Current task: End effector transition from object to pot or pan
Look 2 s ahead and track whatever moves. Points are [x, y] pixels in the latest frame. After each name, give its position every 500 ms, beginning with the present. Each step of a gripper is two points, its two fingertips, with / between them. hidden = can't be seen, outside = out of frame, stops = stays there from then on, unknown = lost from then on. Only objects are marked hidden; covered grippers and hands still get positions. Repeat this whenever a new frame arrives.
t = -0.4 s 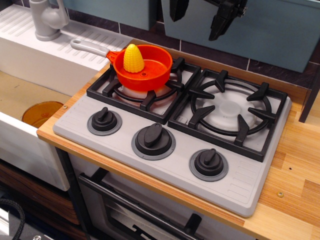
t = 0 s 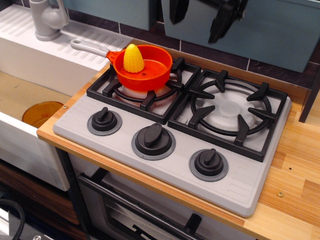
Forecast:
black robot gripper: [174, 23]/[211, 42] [167, 20]/[199, 41] [151, 28]/[182, 47] [143, 51]/[173, 70] [147, 63]/[178, 82]

